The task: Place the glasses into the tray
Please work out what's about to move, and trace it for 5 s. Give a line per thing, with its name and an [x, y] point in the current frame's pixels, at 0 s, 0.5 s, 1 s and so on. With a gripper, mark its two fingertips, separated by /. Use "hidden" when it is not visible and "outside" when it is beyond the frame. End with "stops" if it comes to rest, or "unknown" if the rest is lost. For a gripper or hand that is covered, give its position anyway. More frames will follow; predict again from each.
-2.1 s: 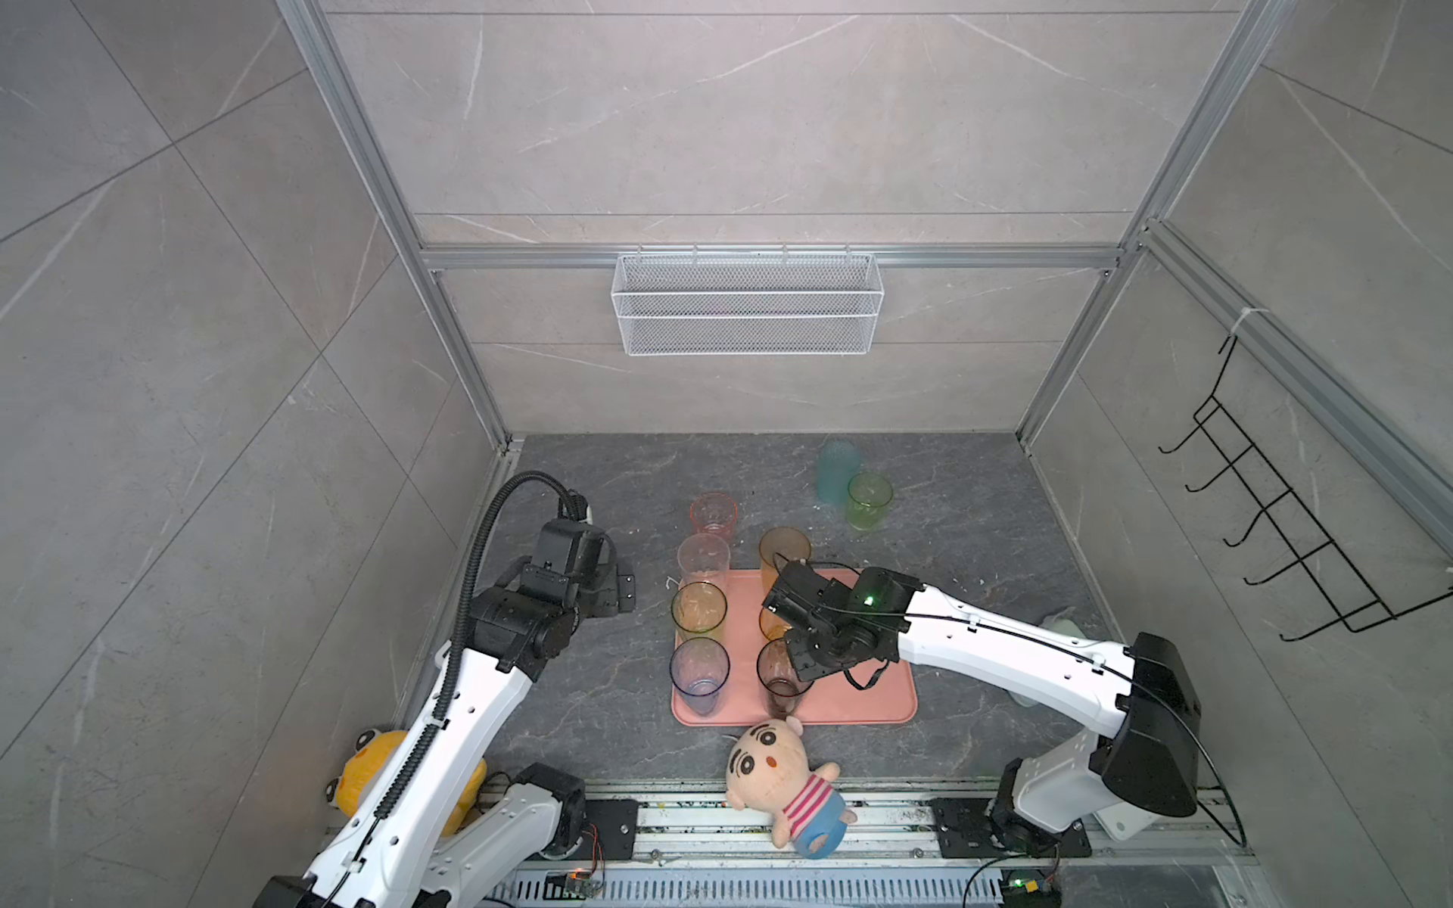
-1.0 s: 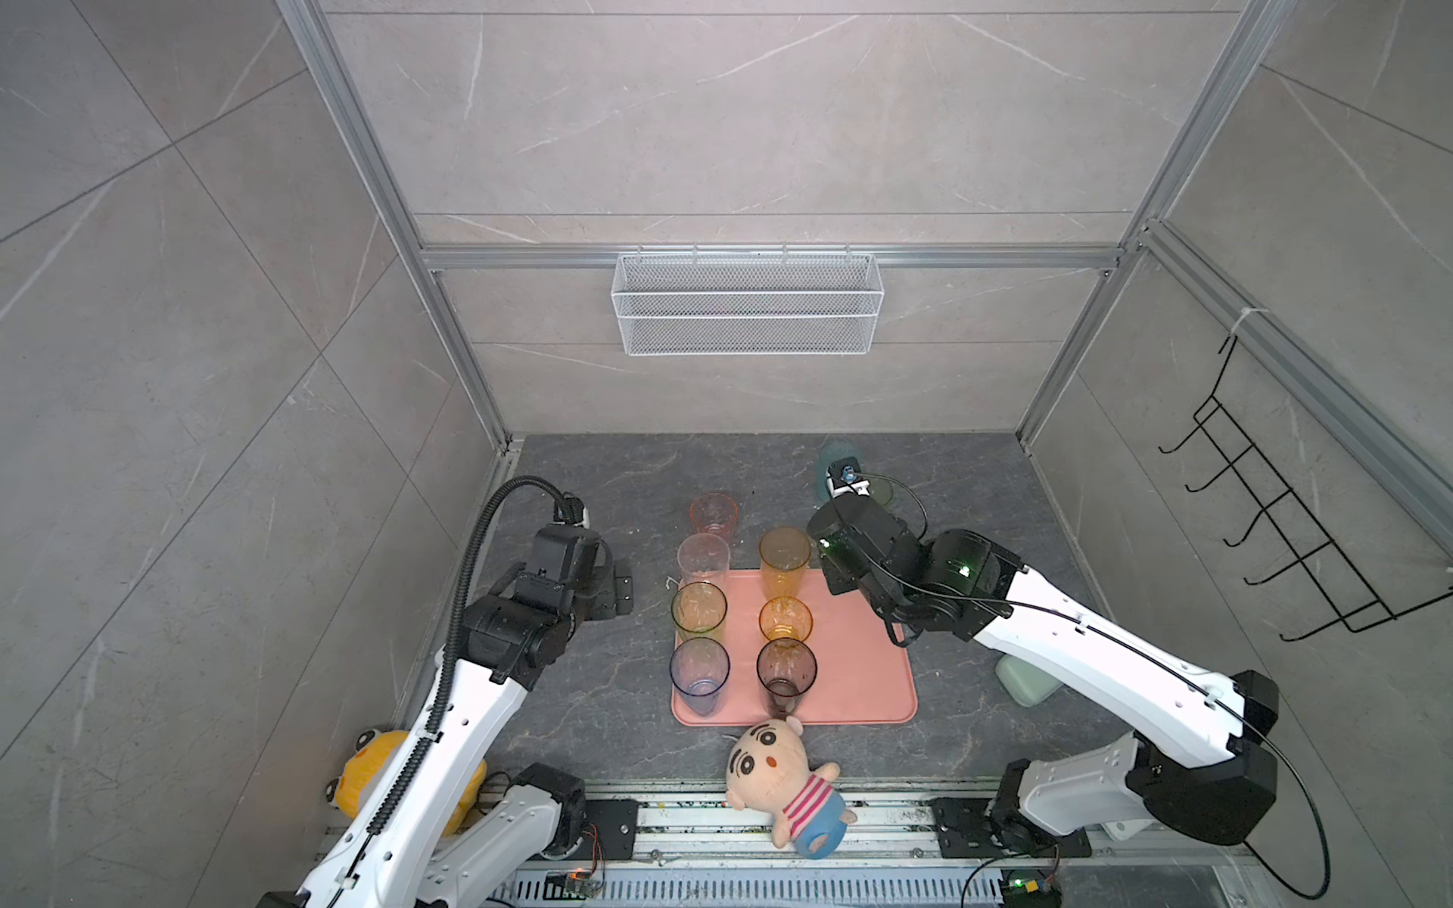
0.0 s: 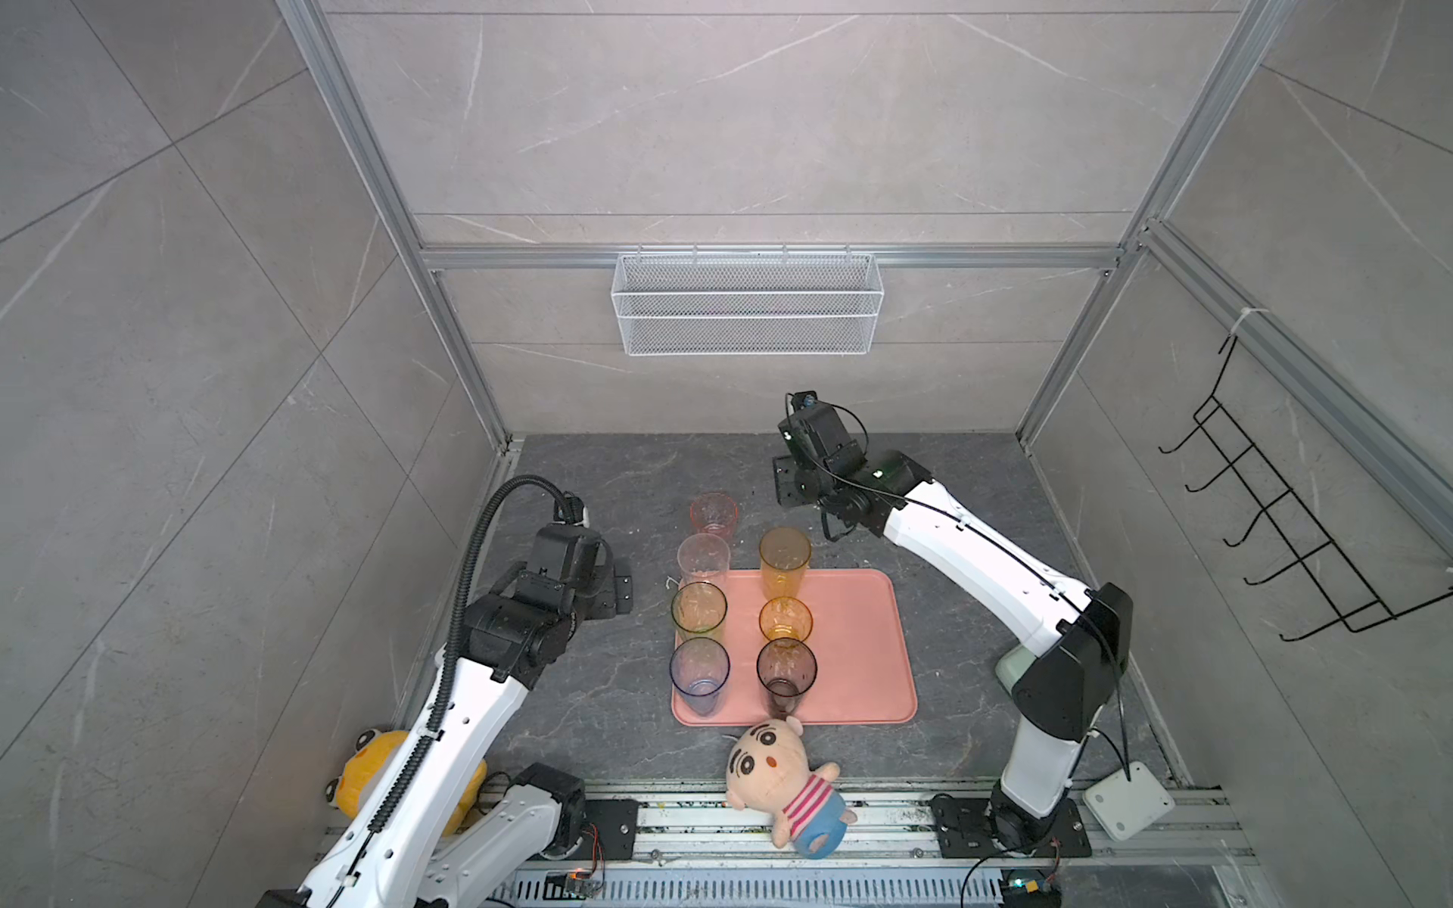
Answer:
pink glass: [715, 515] [715, 515] [715, 515] [715, 515] [715, 514] [713, 510] [711, 506] [736, 480] [767, 464] [821, 492] [857, 523]
robot's right gripper: [779, 472]/[813, 467] [744, 475]/[776, 471] [726, 488]/[756, 484] [721, 501]/[748, 498] [722, 507]/[741, 506] [726, 504]/[733, 503] [732, 502]/[735, 502] [748, 486]/[750, 485] [795, 455]/[799, 455] [856, 480]/[860, 480] [890, 519]/[893, 518]

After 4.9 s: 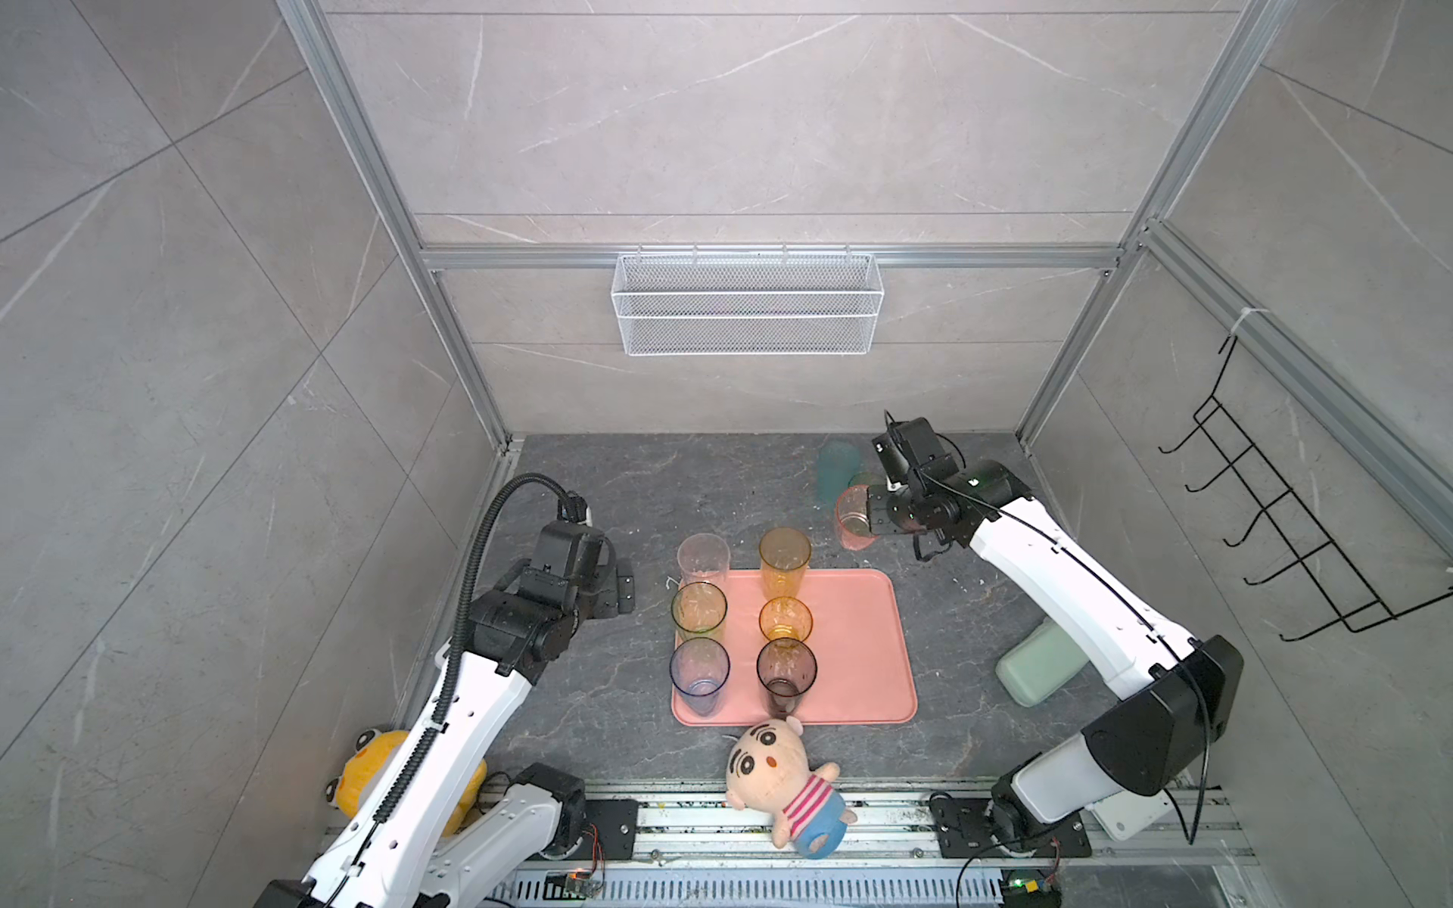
pink glass: [856, 518] [862, 545] [865, 564] [865, 572] stops
robot's right gripper: [887, 509]/[890, 509] [891, 553]/[895, 553] [895, 561]/[898, 561] [891, 572]/[894, 572] [887, 573]/[890, 573] [883, 573]/[890, 573] [878, 561]/[896, 562] [870, 489]/[896, 491] [858, 466]/[888, 471] [857, 445]/[887, 452] [850, 451]/[873, 457]

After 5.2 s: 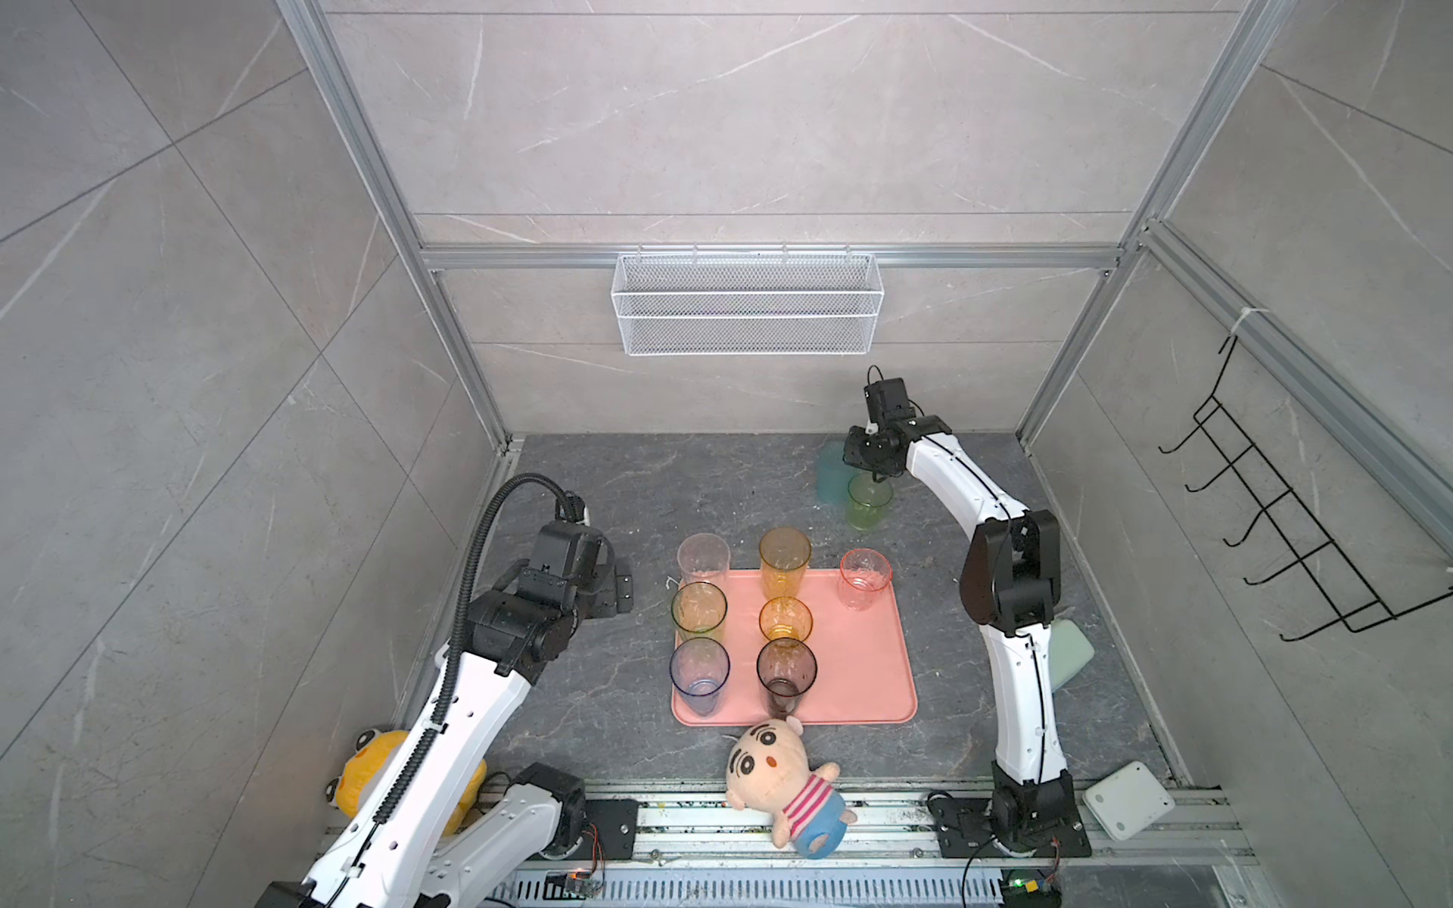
frosted teal glass: [835, 472] [835, 472] [834, 467] [832, 458] [838, 456] [852, 473] [863, 497] [874, 547] [882, 600] [880, 617] [876, 624]
robot's right gripper: [848, 453]/[867, 458] [849, 460]/[859, 463] [852, 458]/[855, 459] [851, 456]/[853, 457] [864, 456]/[867, 457] [887, 465]/[889, 465] [892, 496]/[895, 497] [906, 540]/[909, 540] [914, 598]/[917, 598] [916, 628]/[920, 627] [905, 629]/[908, 629]

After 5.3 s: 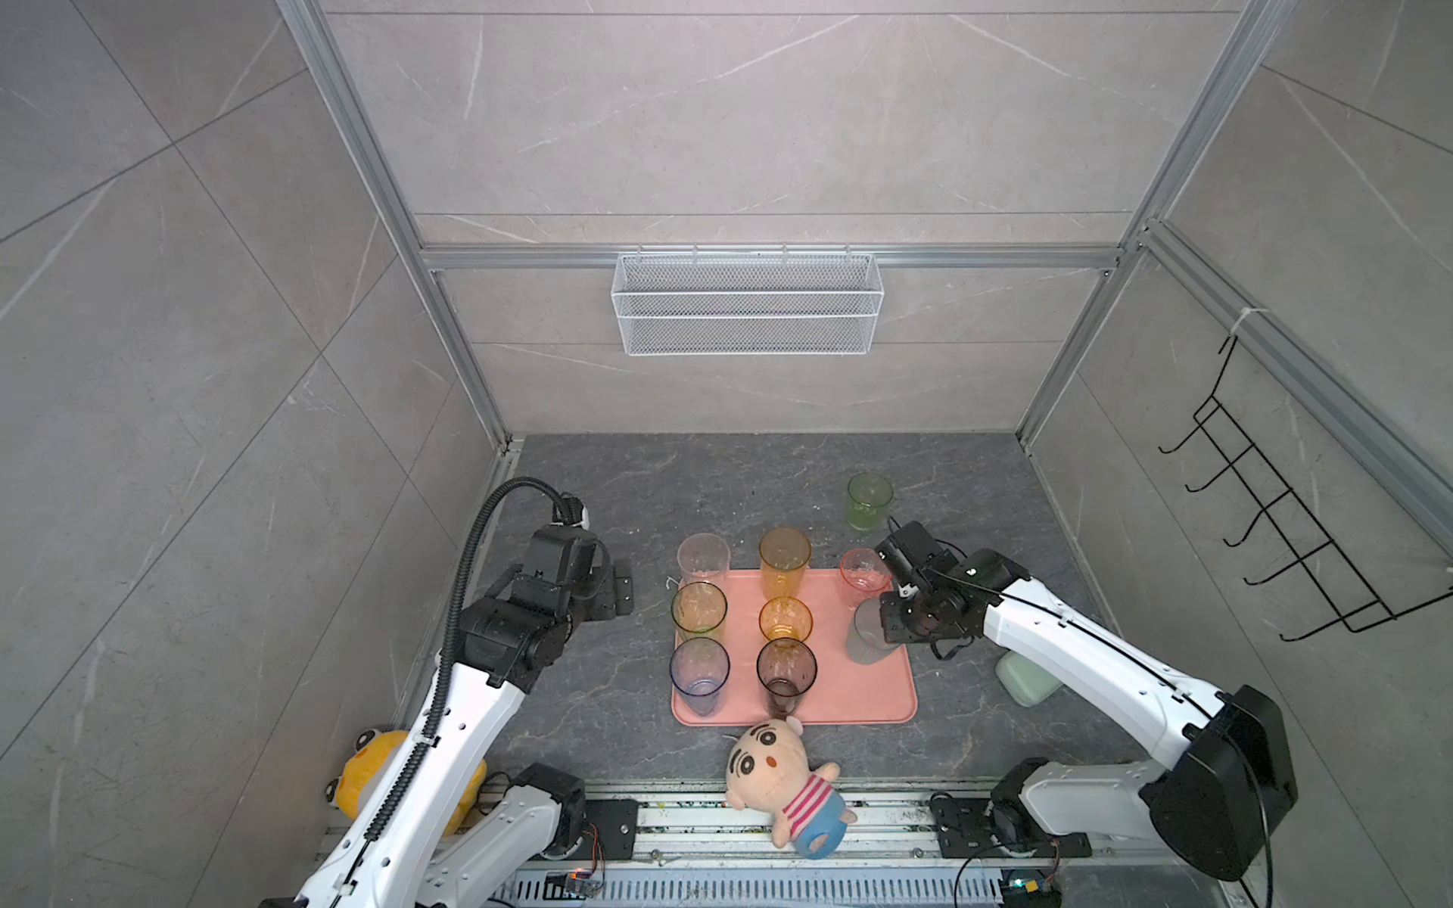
robot's right gripper: [899, 625]/[902, 625] [896, 623]/[900, 623] [893, 624]/[899, 624] [887, 621]/[904, 621] [892, 597]/[913, 597] [895, 565]/[924, 564] [899, 512]/[929, 518] [891, 489]/[918, 497] [879, 486]/[905, 494] stops

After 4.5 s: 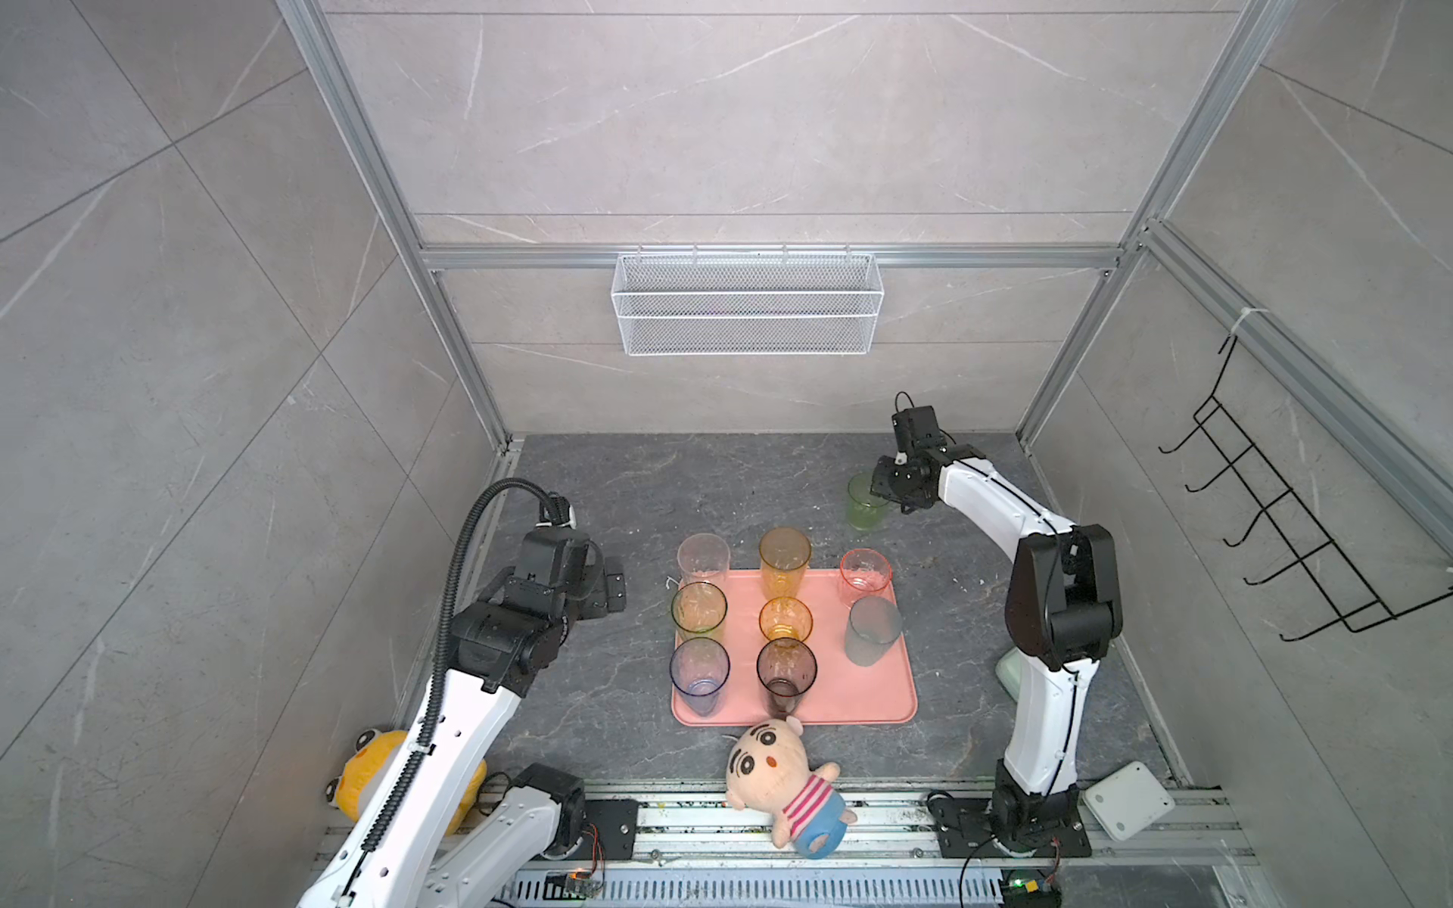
green glass: [867, 499] [867, 499] [867, 499] [865, 499] [870, 498] [886, 490] [896, 518] [886, 556] [881, 603] [887, 656] [888, 686]
robot's right gripper: [875, 484]/[899, 492] [874, 491]/[895, 498] [876, 494]/[891, 499] [881, 498]/[887, 500] [884, 501]/[887, 502] [907, 494]/[910, 495] [921, 522]/[925, 523] [916, 550]/[920, 551] [905, 600]/[909, 600] [913, 653]/[917, 652] [910, 687]/[914, 686]

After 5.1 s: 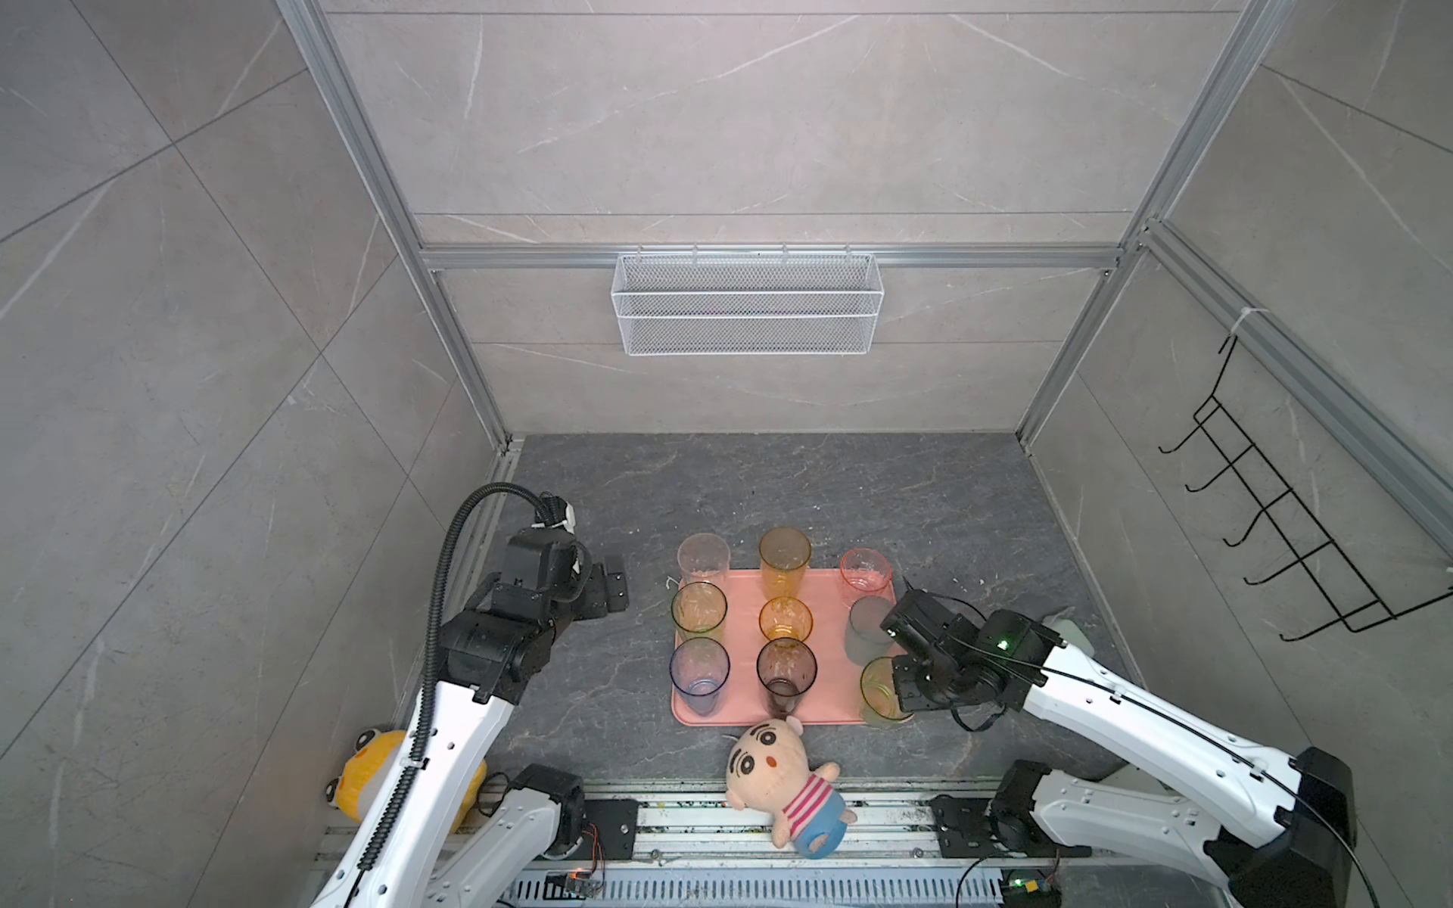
robot's left gripper: [552, 578]/[619, 568] [552, 578]/[619, 568] [552, 578]/[620, 568] [552, 578]/[620, 568] [552, 578]/[620, 568] [548, 578]/[615, 566] [545, 567]/[610, 546] [537, 561]/[597, 540] [531, 586]/[589, 577] [525, 583]/[581, 570] [538, 580]/[594, 569]
robot's right gripper: [909, 688]/[913, 688] [904, 688]/[908, 688] [899, 686]/[903, 686] [898, 686]/[902, 686] [894, 686]/[908, 686] [906, 651]/[933, 649] [922, 582]/[976, 580] [939, 530]/[1007, 541] [947, 532]/[1010, 544] [936, 558]/[995, 567] [916, 550]/[974, 553]

